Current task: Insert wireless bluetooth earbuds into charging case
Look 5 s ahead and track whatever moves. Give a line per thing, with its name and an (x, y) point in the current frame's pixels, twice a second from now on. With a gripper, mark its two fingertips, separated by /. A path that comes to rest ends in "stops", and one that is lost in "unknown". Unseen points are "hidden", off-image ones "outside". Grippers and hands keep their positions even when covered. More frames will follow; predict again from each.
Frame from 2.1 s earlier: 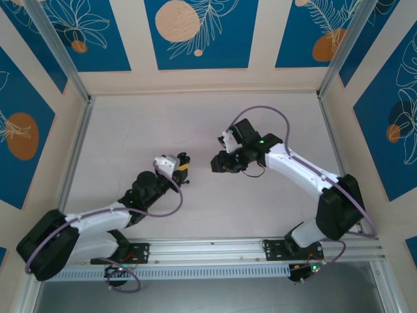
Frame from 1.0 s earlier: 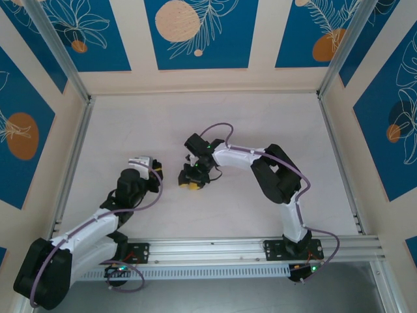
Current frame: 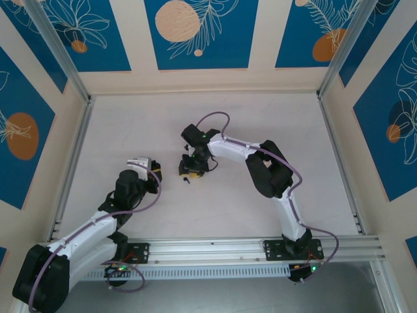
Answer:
black round charging case: (155, 166) (153, 167) (151, 168) (150, 169) (154, 170) (160, 171) (179, 172) (197, 175) (203, 177) stops
robot's left gripper: (153, 169)/(158, 169) (151, 170)/(156, 171) (149, 171)/(154, 172) (149, 171)/(154, 172) (148, 172)/(154, 172) (156, 173)/(161, 173) (180, 175)/(183, 176) (198, 178)/(200, 181) (204, 180)/(205, 184) stops
robot's right gripper: (185, 173)/(193, 173) (185, 175)/(192, 173) (184, 175)/(190, 172) (185, 176)/(191, 173) (187, 176)/(191, 174) (193, 175)/(196, 173) (212, 167)/(216, 166) (215, 158)/(219, 157) (206, 163)/(209, 161) (202, 169)/(205, 167) (201, 171)/(203, 168)

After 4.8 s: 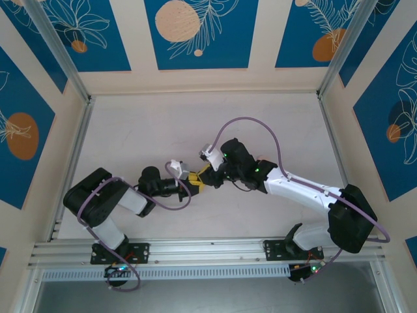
black round charging case: (204, 176) (204, 176) (204, 175) (204, 177) (205, 178) (205, 180) (205, 182) stops
robot's left gripper: (205, 179)/(206, 183) (204, 179)/(206, 183) (204, 178)/(206, 183) (205, 178)/(206, 183) (207, 180)/(207, 185) (206, 180)/(207, 186) (205, 180)/(206, 186) (205, 182)/(206, 188) (205, 182)/(206, 188) (205, 183)/(206, 189) (203, 175)/(206, 195)
robot's right gripper: (201, 170)/(204, 168) (200, 173)/(203, 170) (199, 174)/(204, 168) (206, 164)/(212, 159) (210, 166)/(216, 163) (204, 172)/(207, 169) (212, 170)/(215, 165) (218, 179)/(220, 168) (212, 184)/(212, 174) (208, 182)/(208, 179) (208, 182)/(208, 179)

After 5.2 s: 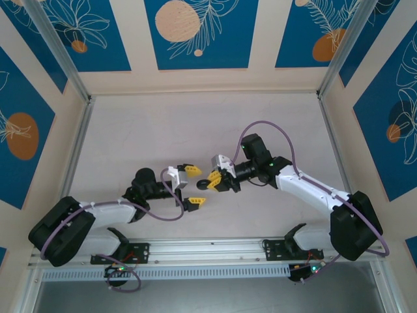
black round charging case: (204, 185) (211, 181) (223, 171) (237, 164) (246, 160) (246, 159) (247, 160) stops
robot's left gripper: (202, 173)/(206, 197) (198, 171)/(205, 194) (183, 165)/(198, 182) (175, 165)/(192, 180) (176, 164)/(193, 179) (175, 165)/(193, 179) (175, 165)/(193, 179) (174, 165)/(192, 179) (169, 162)/(188, 175) (145, 153)/(168, 160) (120, 151)/(145, 152)
robot's right gripper: (209, 181)/(209, 179) (216, 180)/(217, 178) (228, 166)/(230, 165) (244, 159)/(246, 159) (252, 162)/(254, 162) (251, 160)/(253, 160) (252, 161)/(255, 161) (251, 161)/(256, 162) (253, 157)/(259, 158) (258, 138)/(268, 137) (258, 153)/(278, 150)

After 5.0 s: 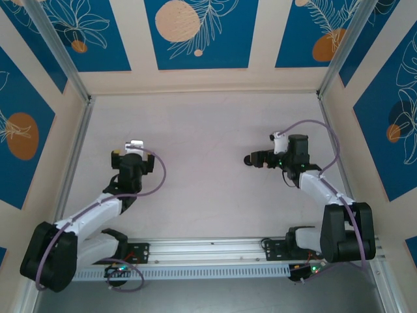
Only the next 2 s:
robot's right gripper: (258, 152)/(278, 150) (261, 150)/(282, 148) (265, 148)/(285, 147) stops

